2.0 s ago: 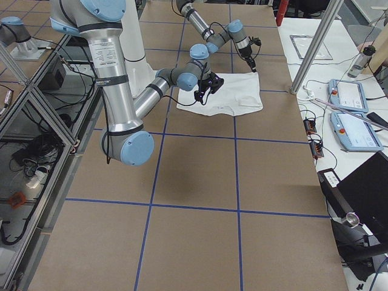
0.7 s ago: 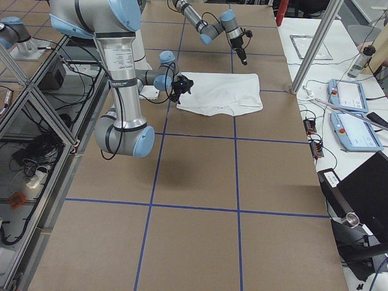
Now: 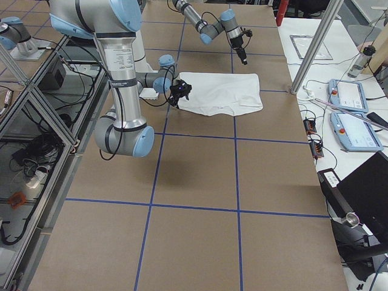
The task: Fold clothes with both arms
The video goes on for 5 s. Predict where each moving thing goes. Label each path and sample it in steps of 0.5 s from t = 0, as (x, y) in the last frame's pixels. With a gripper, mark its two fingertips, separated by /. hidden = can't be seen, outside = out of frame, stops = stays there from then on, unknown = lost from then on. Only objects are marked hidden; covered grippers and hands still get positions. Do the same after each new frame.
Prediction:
white garment: (221, 93) (221, 93) (221, 93) (221, 93) (221, 93) (219, 94) (218, 94) (217, 94) (216, 94) (215, 94) (211, 93)
robot's left gripper: (244, 63)/(246, 65) (242, 61)/(244, 63) (241, 60)/(243, 61) (241, 60)/(243, 61) (239, 60)/(241, 60) (214, 64)/(217, 65) (191, 71)/(194, 72) (184, 71)/(187, 73) (179, 73)/(182, 75) (178, 74)/(180, 75) (177, 72)/(177, 73)
robot's right gripper: (188, 101)/(179, 108) (186, 102)/(178, 108) (185, 103)/(179, 109) (182, 105)/(181, 105) (182, 103)/(181, 103) (179, 101)/(178, 101) (178, 99)/(177, 100) (176, 99)/(175, 99) stops

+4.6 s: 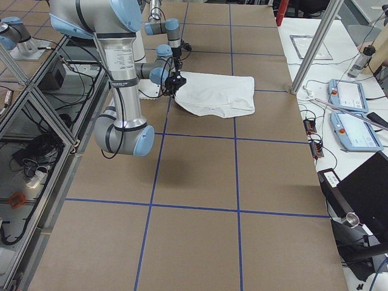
white garment: (215, 94) (210, 93) (206, 92) (209, 93) (212, 94) (215, 94) (218, 94) stops
robot's left gripper: (179, 75)/(180, 75) (176, 72)/(176, 72) (169, 68)/(169, 68) (174, 59)/(174, 59) (194, 56)/(194, 56) (216, 61)/(216, 61) (229, 67)/(230, 67) (242, 59)/(246, 61) (238, 52)/(239, 56) (232, 32)/(228, 36) (226, 16)/(222, 21)
robot's right gripper: (175, 98)/(174, 98) (174, 98)/(174, 99) (167, 93)/(166, 94) (174, 87)/(173, 88) (195, 84)/(195, 85) (216, 89)/(216, 89) (232, 96)/(231, 97) (250, 99)/(245, 106) (254, 115)/(251, 127) (248, 148)/(250, 164) (232, 173)/(235, 192)

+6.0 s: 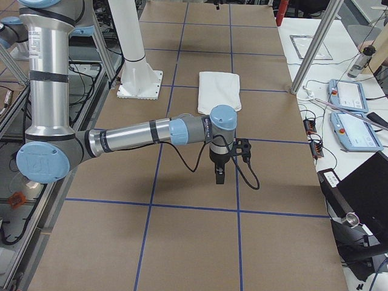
robot's left gripper: (222, 5)/(218, 10) (222, 2)/(218, 7) outside/(217, 5) outside outside outside outside outside stops
robot's right gripper: (217, 165)/(218, 184) (210, 177)/(211, 197) (209, 180)/(209, 199) (210, 178)/(211, 197) (209, 176)/(210, 196) (209, 176)/(210, 196) (210, 175)/(211, 194) (215, 170)/(216, 190) (214, 169)/(215, 189) (215, 167)/(216, 187) (215, 166)/(217, 186)

